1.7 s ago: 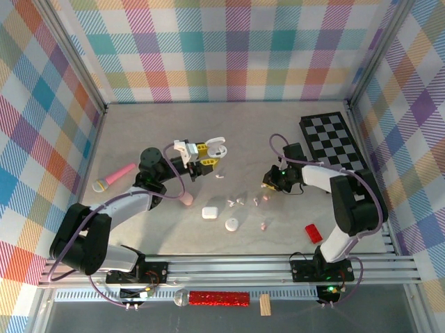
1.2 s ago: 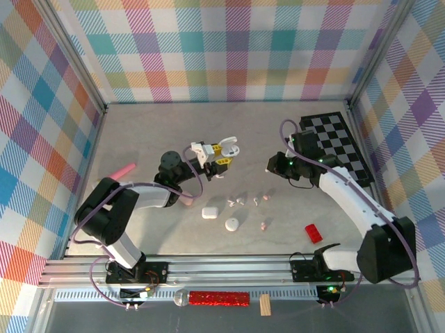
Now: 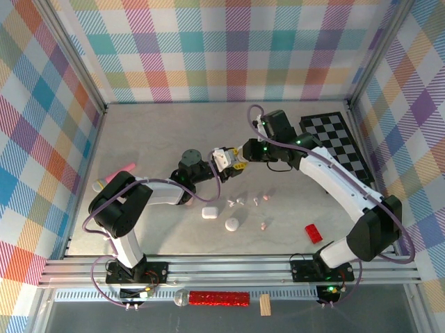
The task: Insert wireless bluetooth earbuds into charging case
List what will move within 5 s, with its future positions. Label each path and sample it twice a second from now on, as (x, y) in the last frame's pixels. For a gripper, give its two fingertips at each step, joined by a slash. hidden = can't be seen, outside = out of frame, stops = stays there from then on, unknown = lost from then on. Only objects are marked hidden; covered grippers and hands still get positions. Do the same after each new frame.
white oval charging case: (243, 153) (243, 153) (243, 153) (243, 152) (243, 152) (246, 152) (249, 153) (253, 153) (251, 156) (253, 157) hidden
robot's left gripper: (244, 153)/(248, 162) (244, 155)/(248, 163) (244, 154)/(248, 163) (243, 153)/(247, 161) (242, 151)/(246, 160) (242, 147)/(246, 155) (242, 145)/(246, 154) (233, 145)/(244, 168) (219, 157)/(233, 180) (200, 160)/(220, 176) (171, 165)/(194, 162)
robot's right gripper: (248, 150)/(251, 149) (245, 151)/(249, 151) (243, 153)/(250, 153) (245, 142)/(253, 141) (239, 139)/(246, 138) (245, 143)/(256, 148) (243, 143)/(245, 146) (254, 146)/(257, 149) (252, 152)/(256, 155) (255, 149)/(266, 156) (239, 176)/(254, 173)

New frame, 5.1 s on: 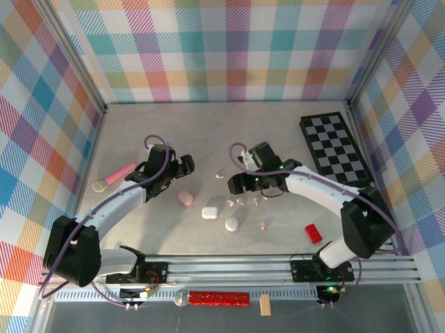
white rectangular charging case: (210, 213) (210, 213) (209, 213) (207, 213) (217, 182) (219, 170) (220, 170) (222, 169) (225, 166) (229, 162) (231, 161)
robot's left gripper: (166, 167)/(189, 161) (153, 175)/(172, 162) (152, 175)/(170, 162) (153, 174)/(172, 163) (178, 168)/(193, 163) (209, 174)/(218, 173) (215, 175)/(221, 175) (220, 174)/(222, 174) (219, 169)/(221, 171) (229, 163)/(229, 166) (229, 162)/(230, 166)
robot's right gripper: (234, 184)/(249, 179) (216, 217)/(224, 200) (214, 219)/(215, 202) (213, 215)/(213, 206) (226, 177)/(229, 168) (225, 172)/(229, 162) (224, 173)/(228, 164) (225, 174)/(229, 164) (232, 171)/(242, 152) (241, 159)/(252, 147) (239, 158)/(251, 144)

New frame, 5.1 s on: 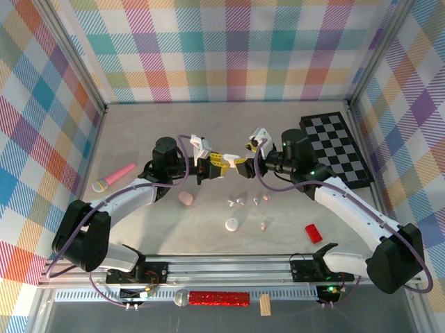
white rectangular charging case: (231, 161) (230, 157) (222, 149) (213, 140) (208, 136) (208, 139) (208, 141) (209, 142) stops
robot's left gripper: (229, 162)/(230, 165) (228, 160)/(229, 164) (222, 153)/(224, 156) (211, 143)/(213, 146) (208, 140)/(210, 144) (207, 143)/(209, 146) (207, 145)/(209, 148) (207, 147)/(210, 150) stops
robot's right gripper: (238, 158)/(250, 143) (242, 138)/(257, 128) (248, 146)/(263, 140) (242, 186)/(252, 189) (233, 198)/(241, 202) (229, 194)/(236, 198) (221, 189)/(229, 192) (225, 194)/(234, 195) (225, 197)/(232, 198) (226, 199)/(231, 199) (229, 198)/(232, 198)

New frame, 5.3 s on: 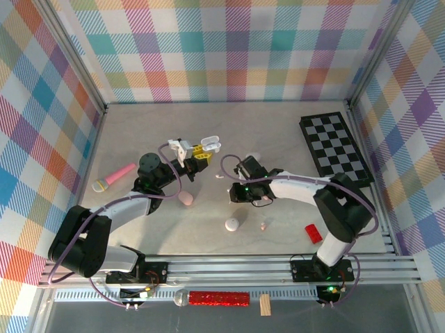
white rectangular charging case: (211, 144) (217, 151) (225, 159) (232, 165) (234, 163) (234, 163) (222, 156) (205, 148) (192, 143) stops
white stemmed earbud: (231, 200) (238, 186) (238, 173) (237, 162) (235, 162) hidden hidden hidden hidden hidden hidden
robot's left gripper: (210, 149)/(212, 152) (216, 155)/(218, 158) (223, 164)/(225, 167) (233, 169)/(234, 172) (235, 166)/(237, 169) (235, 166)/(237, 169) (233, 163)/(235, 166) (205, 153)/(208, 154) (191, 145)/(194, 147) (190, 149)/(193, 150) (190, 149)/(193, 151)
robot's right gripper: (235, 194)/(239, 194) (242, 178)/(245, 177) (244, 162)/(248, 160) (241, 155)/(245, 153) (239, 156)/(243, 154) (235, 158)/(240, 155) (248, 146)/(260, 144) (243, 177)/(256, 176) (228, 186)/(235, 184) (232, 189)/(236, 188) (235, 188)/(236, 188)

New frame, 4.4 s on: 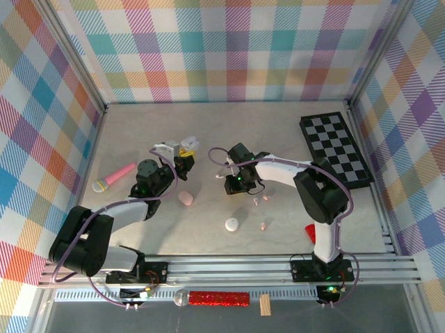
white rectangular charging case: (190, 145) (190, 146) (191, 146) (191, 147) (191, 147) (193, 148) (194, 147) (195, 148) (204, 152) (221, 161) (228, 167)
white stemmed earbud: hidden hidden (238, 193) (245, 193) (244, 192) (243, 194) (244, 195) (245, 195) (247, 187) (245, 170) (237, 164)
robot's left gripper: (190, 149)/(193, 150) (190, 149)/(193, 151) (191, 151)/(194, 152) (191, 151)/(194, 153) (192, 152)/(195, 153) (193, 152)/(196, 153) (194, 151)/(197, 153) (194, 151)/(197, 152) (206, 153)/(208, 155) (222, 164)/(224, 167) (225, 171)/(226, 174)
robot's right gripper: (231, 189)/(236, 188) (234, 188)/(236, 188) (242, 189)/(243, 189) (246, 188)/(255, 188) (241, 182)/(249, 181) (243, 191)/(249, 190) (244, 192)/(249, 191) (245, 191)/(249, 191) (251, 183)/(254, 182) (249, 161)/(253, 160) (240, 161)/(244, 158)

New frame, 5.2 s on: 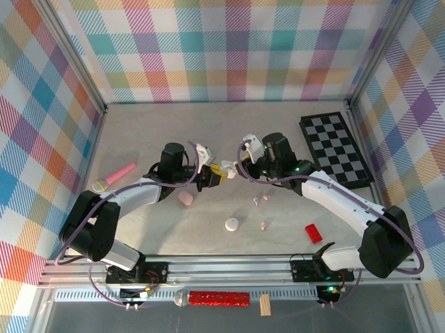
white rectangular charging case: (229, 169) (229, 167) (229, 165) (229, 164) (230, 165) (230, 165) (230, 166) (231, 168) (233, 166) (235, 161) (233, 157)
robot's left gripper: (226, 172)/(227, 175) (227, 171)/(228, 174) (228, 169)/(229, 171) (228, 167)/(229, 170) (229, 168)/(230, 171) (229, 168)/(230, 171) (229, 169)/(230, 172) (231, 170)/(231, 173) (230, 165)/(232, 174) (204, 150)/(221, 163) (158, 164)/(183, 161)
robot's right gripper: (239, 162)/(243, 159) (238, 162)/(241, 159) (236, 163)/(241, 159) (236, 155)/(248, 148) (227, 159)/(237, 152) (231, 159)/(238, 153) (232, 164)/(240, 156) (233, 169)/(237, 163) (235, 166)/(237, 163) (241, 161)/(244, 161) (236, 154)/(240, 155)

